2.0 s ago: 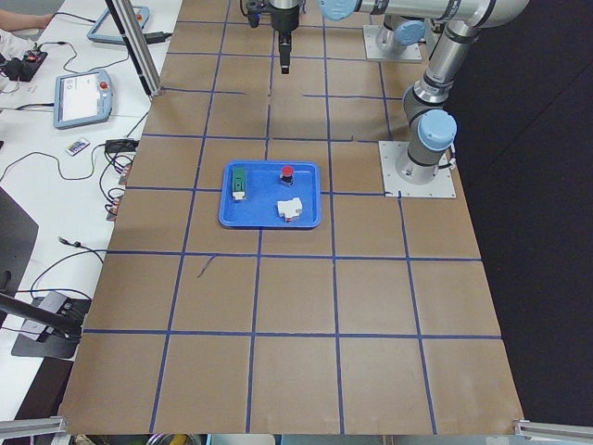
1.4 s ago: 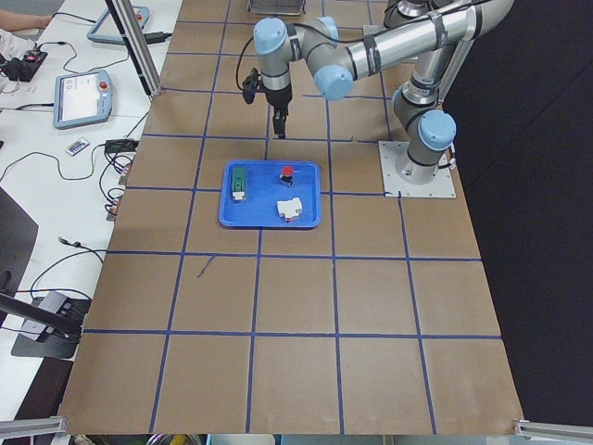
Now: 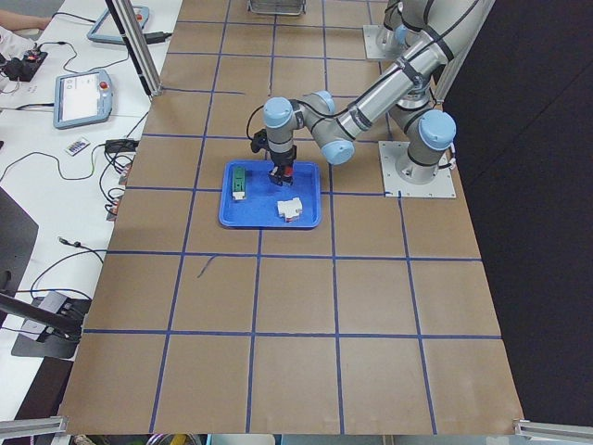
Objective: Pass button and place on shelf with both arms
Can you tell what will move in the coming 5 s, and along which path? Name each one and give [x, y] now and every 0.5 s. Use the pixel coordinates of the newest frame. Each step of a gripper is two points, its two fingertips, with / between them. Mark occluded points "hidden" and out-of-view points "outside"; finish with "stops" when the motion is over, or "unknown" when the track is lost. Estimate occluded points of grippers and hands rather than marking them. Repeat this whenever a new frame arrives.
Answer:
red push button: [286, 175] [284, 132] [282, 88] [281, 51] [283, 21] hidden hidden hidden hidden hidden hidden
black robot gripper: [283, 184]/[284, 179] [283, 136]/[281, 133] [283, 87]/[279, 86] [284, 48]/[279, 48] [285, 19]/[280, 19] [286, 4]/[281, 4] stops

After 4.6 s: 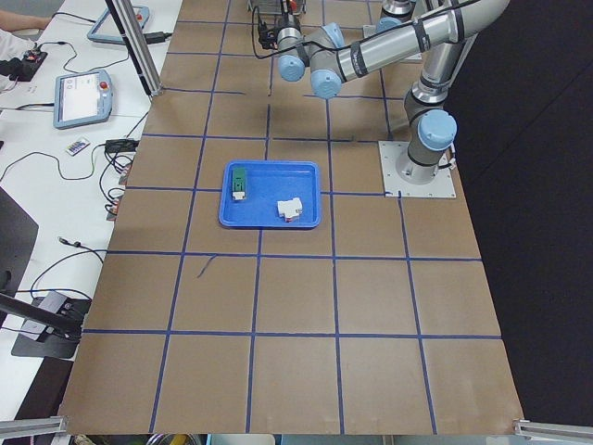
black robot gripper: [286, 1]/[282, 1] [287, 1]/[283, 1] [288, 1]/[284, 1] [288, 1]/[284, 1] [288, 1]/[283, 1] [287, 1]/[283, 1] [282, 4]/[277, 4] [274, 9]/[269, 9] [274, 25]/[270, 24] [277, 45]/[275, 43] [280, 65]/[280, 62]

